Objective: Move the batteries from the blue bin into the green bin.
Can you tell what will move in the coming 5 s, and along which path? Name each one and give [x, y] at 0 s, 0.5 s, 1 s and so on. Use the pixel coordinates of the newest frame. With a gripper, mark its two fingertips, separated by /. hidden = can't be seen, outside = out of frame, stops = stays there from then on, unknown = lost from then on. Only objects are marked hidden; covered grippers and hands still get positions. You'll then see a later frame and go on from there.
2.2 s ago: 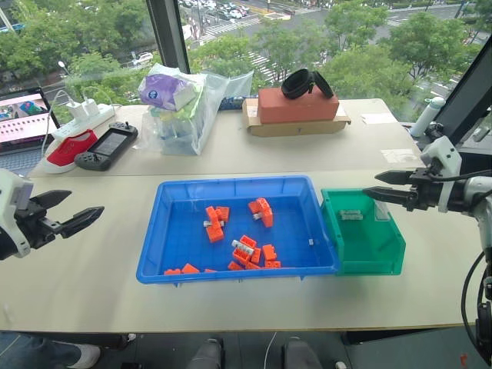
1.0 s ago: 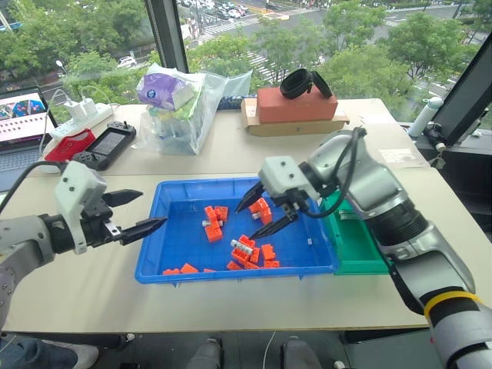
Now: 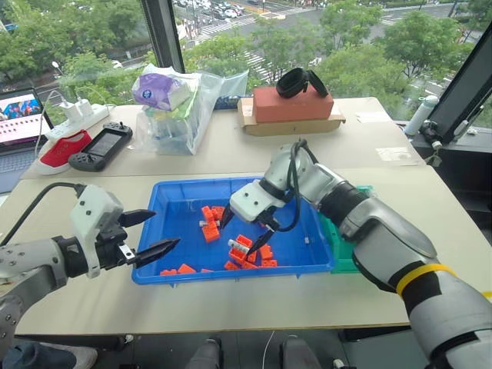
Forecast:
grey battery: [239, 247] [238, 247] [238, 238] [288, 180] [331, 194] [348, 236] stops
stacked orange toy bricks: hidden hidden hidden [268, 212] [266, 212] [264, 211] [263, 211] [264, 211] [263, 211] [259, 208] [265, 203]
orange toy brick: hidden hidden hidden [260, 206] [258, 206] [255, 205] [255, 205] [255, 205] [256, 204] [278, 206] [293, 208]
left gripper: [156, 213]/[181, 238] [150, 208]/[177, 233] [150, 202]/[178, 226] [169, 193]/[193, 220] [184, 188]/[204, 216] [184, 187]/[204, 216] [168, 193]/[191, 219] [161, 195]/[187, 220] [168, 189]/[193, 214] stops
right gripper: [221, 228]/[248, 254] [221, 235]/[247, 259] [226, 231]/[247, 248] [280, 170]/[289, 193] [331, 166]/[334, 196] [333, 181]/[338, 215] [284, 171]/[286, 203] [257, 188]/[252, 206] [255, 198]/[251, 204] [259, 200]/[255, 205] [270, 194]/[267, 200]

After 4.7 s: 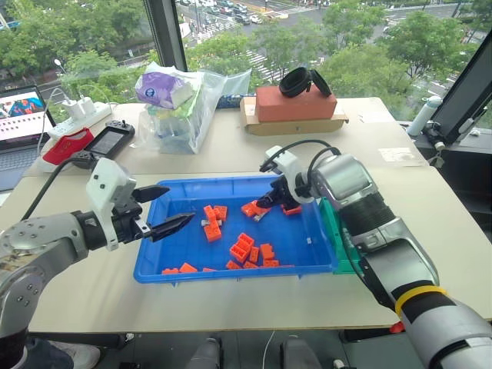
grey battery: [261, 214] [270, 211] [269, 209] [269, 208] [268, 209] [268, 203] [340, 184] [355, 229] hidden hidden hidden
stacked orange toy bricks: [256, 208] [271, 201] [290, 221] [296, 227] [294, 228] [295, 227] [296, 227] [294, 227] [296, 227] [292, 227] [290, 227]
left gripper: [170, 188]/[195, 213] [171, 187]/[197, 212] [174, 189]/[198, 213] [173, 188]/[197, 213] [170, 190]/[194, 214] [169, 189]/[194, 214] [182, 185]/[204, 211] [176, 183]/[199, 209] [128, 193]/[158, 216] [119, 199]/[153, 222] [121, 198]/[154, 221]
right gripper: [260, 199]/[256, 204] [277, 191]/[274, 197] [296, 200]/[292, 216] [278, 194]/[272, 219] [268, 201]/[263, 223] [267, 200]/[263, 209] [340, 181]/[337, 188] [336, 174]/[326, 197] [250, 188]/[242, 216] [210, 199]/[200, 226] [211, 200]/[202, 226]

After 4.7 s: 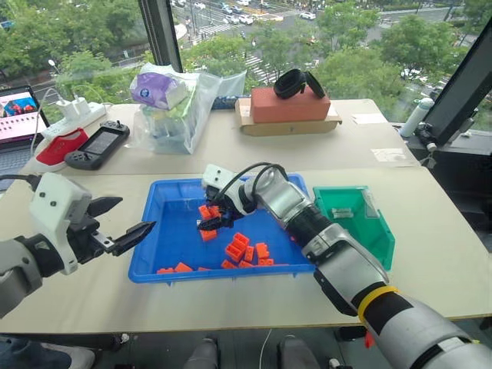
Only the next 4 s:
grey battery: [206, 223] [211, 222] [216, 221] [217, 221] [204, 227] [203, 226] [208, 224] [263, 196] [320, 204]
stacked orange toy bricks: [207, 223] [204, 223] [200, 224] [197, 225] [194, 226] [194, 225] [191, 219] [193, 219] [195, 218]
orange toy brick: [215, 212] [211, 211] [208, 211] [204, 210] [201, 211] [201, 210] [199, 207] [201, 206] [203, 205]
left gripper: [123, 198]/[157, 221] [120, 198]/[153, 221] [118, 197]/[149, 221] [115, 196]/[146, 221] [115, 198]/[147, 221] [118, 198]/[150, 220] [120, 198]/[151, 221] [136, 192]/[164, 215] [154, 176]/[179, 201]
right gripper: [206, 202]/[197, 228] [214, 199]/[205, 224] [221, 196]/[213, 221] [227, 196]/[218, 220] [223, 207]/[210, 229] [209, 216]/[198, 237] [208, 219]/[204, 227] [263, 191]/[259, 198] [321, 190]/[315, 197]

